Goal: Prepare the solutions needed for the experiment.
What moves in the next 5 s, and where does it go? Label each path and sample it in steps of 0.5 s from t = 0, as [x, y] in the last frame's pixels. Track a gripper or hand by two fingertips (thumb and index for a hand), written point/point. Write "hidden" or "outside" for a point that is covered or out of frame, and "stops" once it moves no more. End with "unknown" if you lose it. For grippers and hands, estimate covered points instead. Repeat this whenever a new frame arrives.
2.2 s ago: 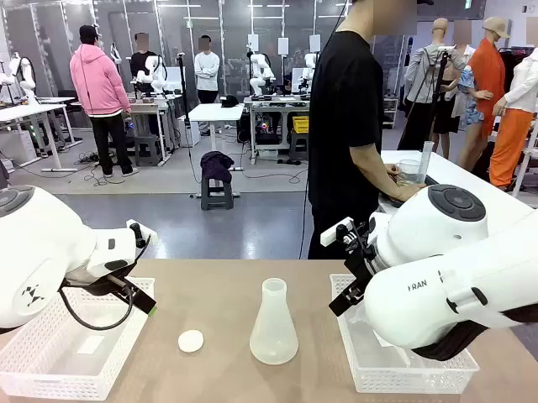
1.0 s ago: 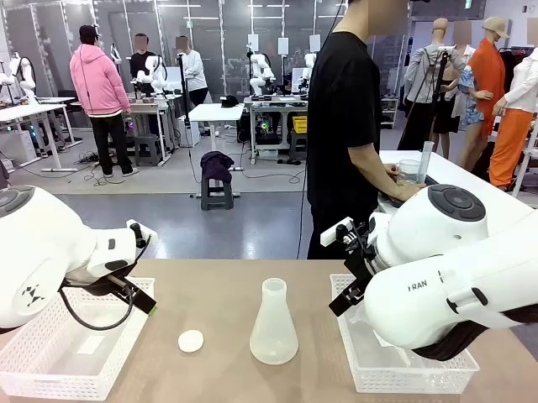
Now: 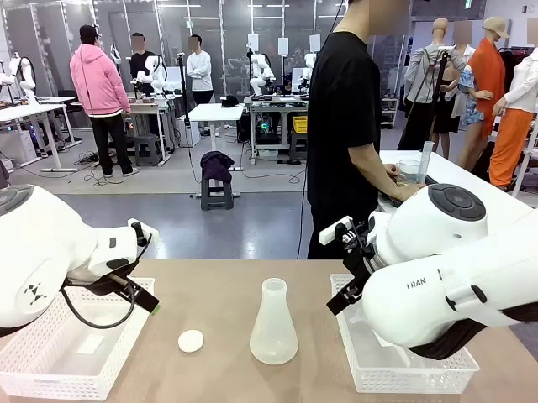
clear graduated cylinder: [424, 165] [424, 165] [424, 165] [424, 165] [391, 164] [350, 163] [309, 162] [259, 172] [234, 182] [222, 195] [225, 208]
clear measuring beaker with handle: [409, 174] [409, 174] [409, 174] [409, 174] [392, 173] [371, 172] [351, 170] [312, 186] [294, 196] [290, 212] [301, 230]
hand on the left: [419, 185]/[427, 189] outside outside [419, 182]/[425, 190] [390, 179]/[395, 187] [351, 175]/[354, 184] [313, 171]/[314, 181] [263, 181]/[263, 188] [240, 191]/[236, 200] [229, 204]/[223, 214] [233, 217]/[224, 228]
hand on the right: [397, 169]/[399, 174] [397, 169]/[399, 174] [396, 168]/[399, 173] [395, 167]/[398, 173] [383, 163]/[387, 168] [368, 160]/[373, 163] [352, 156]/[360, 158] [318, 166]/[325, 172] [302, 175]/[309, 183] [298, 188]/[306, 198] [310, 204]/[319, 215]
robot's left gripper: [157, 310]/[131, 292] [152, 269]/[131, 268] [119, 253]/[112, 274] [96, 236]/[103, 269] [106, 229]/[119, 264] [112, 224]/[125, 259] stops
robot's right gripper: [362, 289]/[333, 310] [353, 264]/[321, 269] [363, 265]/[338, 252] [369, 263]/[355, 237] [368, 270]/[361, 240] [370, 273]/[363, 245] [385, 272]/[371, 256] [393, 259]/[387, 272] [396, 256]/[405, 280] [396, 256]/[405, 279] [386, 267]/[404, 289]

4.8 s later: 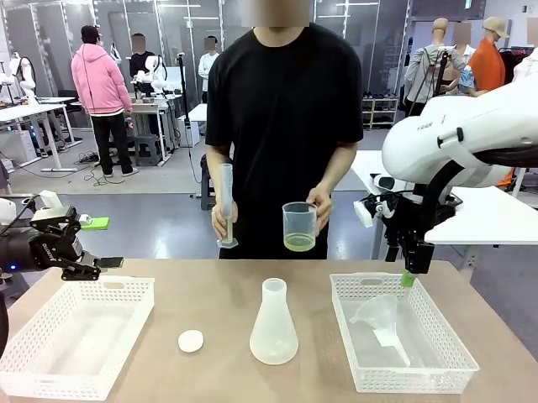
clear plastic funnel: [382, 322] [382, 322] [382, 322] [382, 322] [382, 322] [381, 322] [382, 311] [384, 284] [388, 243] [391, 225] [391, 224]
clear graduated cylinder: [227, 206] [221, 212] [202, 220] [195, 228] [202, 227] [210, 226] [216, 226] [220, 229] stops
clear measuring beaker with handle: [299, 227] [303, 235] [288, 238] [288, 235] [288, 236] [284, 238] [282, 240] [284, 241] [284, 241] [287, 240] [289, 240]
hand on the left: [235, 213]/[227, 225] [230, 222]/[220, 232] [212, 230]/[204, 242] [205, 238]/[199, 250] [212, 237]/[207, 250] [220, 234]/[214, 249] [226, 233]/[220, 248] [230, 235]/[224, 250] stops
hand on the right: [308, 201]/[318, 212] [312, 208]/[320, 219] [296, 210]/[305, 220] [293, 207]/[302, 216] [293, 208]/[301, 218] [291, 209]/[300, 221] [290, 210]/[300, 223] [294, 212]/[303, 224] [294, 211]/[303, 224] [296, 211]/[305, 223] [299, 211]/[308, 222]
robot's right gripper: [392, 262]/[406, 285] [380, 276]/[401, 295] [374, 288]/[395, 304] [375, 304]/[395, 315] [383, 312]/[394, 318] [388, 314]/[389, 314] [389, 310]/[390, 311] [389, 276]/[391, 277] [395, 234]/[396, 235] [403, 224]/[403, 226] [401, 226]/[402, 228]

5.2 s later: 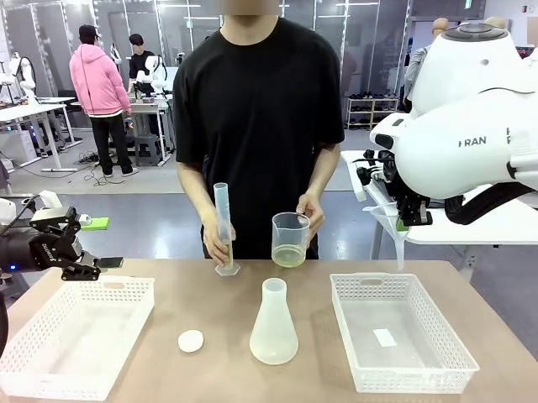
clear plastic funnel: [391, 224] [357, 219] [314, 224] [281, 228] [271, 230] [269, 233] [268, 238] [269, 248] [270, 258] [271, 264] [272, 268]
robot's right gripper: [401, 226]/[402, 228] [377, 224]/[378, 226] [330, 226]/[331, 228] [295, 233]/[296, 235] [280, 241]/[281, 244] [277, 241]/[278, 244] [283, 245]/[284, 248] [287, 255]/[288, 258] [285, 263]/[287, 266] [282, 271]/[283, 274] [280, 274]/[281, 277]

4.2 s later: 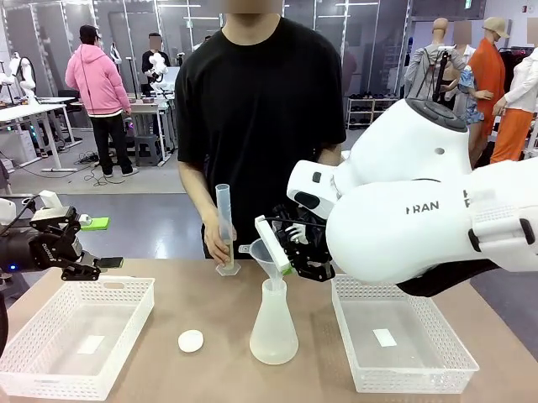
clear plastic funnel: [271, 262] [271, 266] [272, 269] stops
clear measuring beaker with handle: [288, 242] [288, 242] [288, 241] [288, 241] [288, 241] [288, 241] [289, 241] [290, 242] [294, 239] [300, 234] [306, 229]
hand on the left: [235, 236]/[230, 251] [235, 236]/[230, 251] [235, 236]/[230, 251] [235, 236]/[230, 251] [235, 236]/[230, 250] [234, 235]/[229, 250] [233, 236]/[228, 251] [232, 237]/[226, 252] [228, 235]/[222, 250] [224, 230]/[215, 246] [219, 225]/[209, 242]
robot's right gripper: [284, 268]/[285, 271] [280, 271]/[281, 274] [280, 274]/[283, 280] [278, 272]/[285, 285] [279, 273]/[284, 283] [279, 273]/[284, 283] [274, 265]/[286, 288] [271, 253]/[290, 287] [316, 219]/[333, 256] [377, 227]/[389, 259] [374, 226]/[384, 258]

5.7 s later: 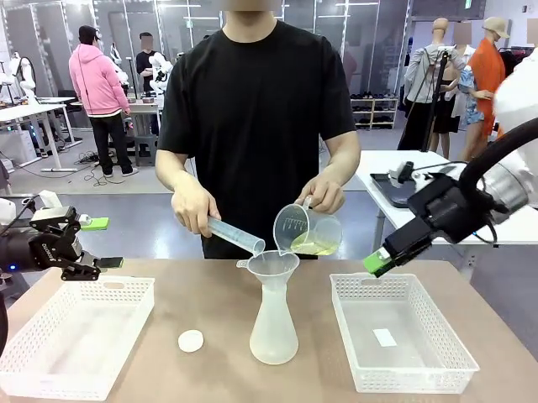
clear graduated cylinder: [229, 233] [229, 230] [225, 226] [222, 222] [221, 220] [223, 218] [224, 217] [228, 217] [220, 222] [233, 220] [245, 217]
clear measuring beaker with handle: [308, 230] [308, 231] [310, 229] [311, 227] [310, 226] [306, 225] [306, 224] [311, 222] [307, 244] [321, 240] [336, 235]
hand on the left: [219, 219]/[208, 236] [219, 216]/[206, 233] [219, 212]/[206, 228] [220, 209]/[205, 223] [221, 206]/[206, 220] [222, 203]/[206, 216] [223, 202]/[207, 215] [224, 211]/[219, 234] [227, 230]/[221, 238] [239, 227]/[237, 237] [251, 223]/[254, 236]
hand on the right: [298, 202]/[312, 206] [293, 204]/[308, 205] [290, 203]/[305, 203] [288, 203]/[302, 202] [283, 204]/[296, 203] [277, 206]/[287, 205] [275, 207]/[285, 206] [315, 184]/[322, 193] [314, 217]/[322, 225] [323, 212]/[333, 219] [332, 207]/[344, 213]
robot's right gripper: [374, 274]/[367, 270] [379, 272]/[377, 240] [376, 267]/[373, 232] [379, 262]/[378, 227] stops

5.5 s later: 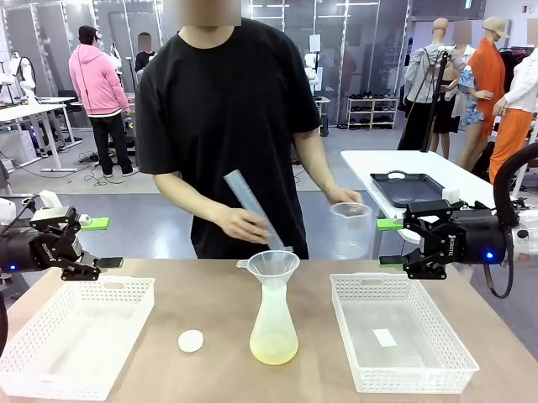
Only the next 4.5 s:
clear graduated cylinder: [258, 215] [337, 240] [357, 269] stops
clear measuring beaker with handle: [351, 231] [395, 274] [395, 294] stops
hand on the left: [263, 220]/[270, 234] [343, 247]/[345, 262] [341, 262]/[348, 274] [281, 237]/[289, 242] [245, 245]/[247, 252] [208, 253]/[206, 262] [190, 258]/[185, 268] [197, 258]/[193, 268] [204, 258]/[199, 269] [204, 258]/[200, 269]
hand on the right: [340, 201]/[355, 207] [390, 241]/[406, 247] [395, 257]/[413, 265] [389, 242]/[404, 253] [356, 245]/[367, 255] [323, 248]/[330, 256] [307, 251]/[311, 258] [315, 254]/[321, 262] [322, 257]/[329, 264] [322, 257]/[329, 264]
robot's right gripper: [380, 261]/[378, 226] [372, 249]/[370, 220] [340, 227]/[330, 216] [339, 225]/[324, 236] [341, 222]/[327, 236] [328, 221]/[315, 239] [305, 222]/[291, 240] [302, 229]/[286, 243] [302, 229]/[286, 242] [292, 245]/[275, 254]

